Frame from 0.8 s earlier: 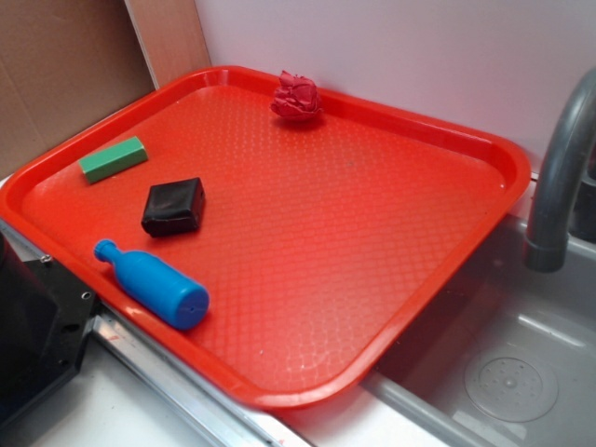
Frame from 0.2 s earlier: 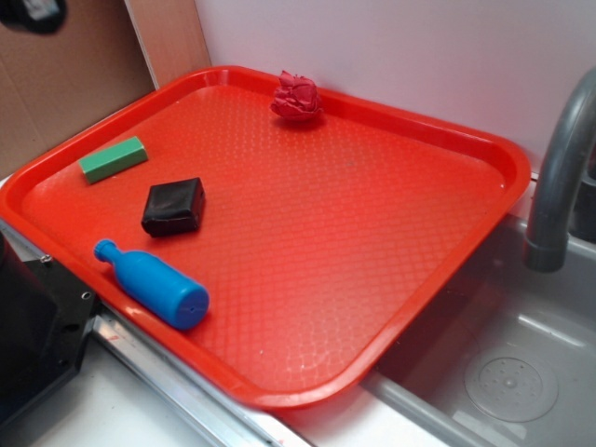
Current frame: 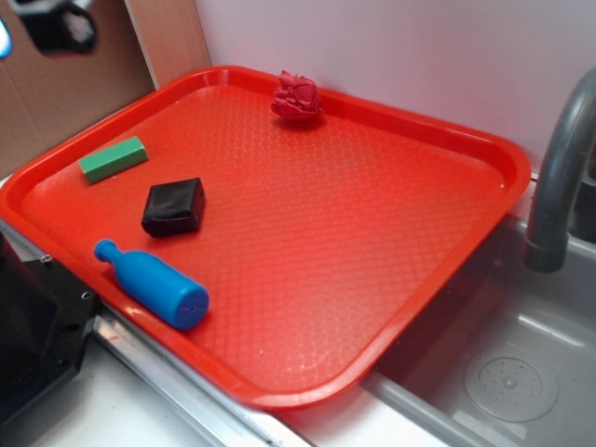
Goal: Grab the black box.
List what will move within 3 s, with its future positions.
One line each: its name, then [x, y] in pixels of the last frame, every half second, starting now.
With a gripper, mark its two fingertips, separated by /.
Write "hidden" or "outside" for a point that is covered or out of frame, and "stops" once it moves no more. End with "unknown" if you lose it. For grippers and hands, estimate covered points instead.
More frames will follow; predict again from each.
black box: [173, 207] [173, 207] [173, 207] [172, 207] [173, 206] [153, 170] [122, 90]
robot's right gripper: [12, 55]/[80, 53] [75, 123]/[147, 117] [75, 123]/[148, 117] [122, 172]/[194, 176] [169, 203]/[234, 212] [156, 204]/[214, 211] [127, 92]/[176, 86]

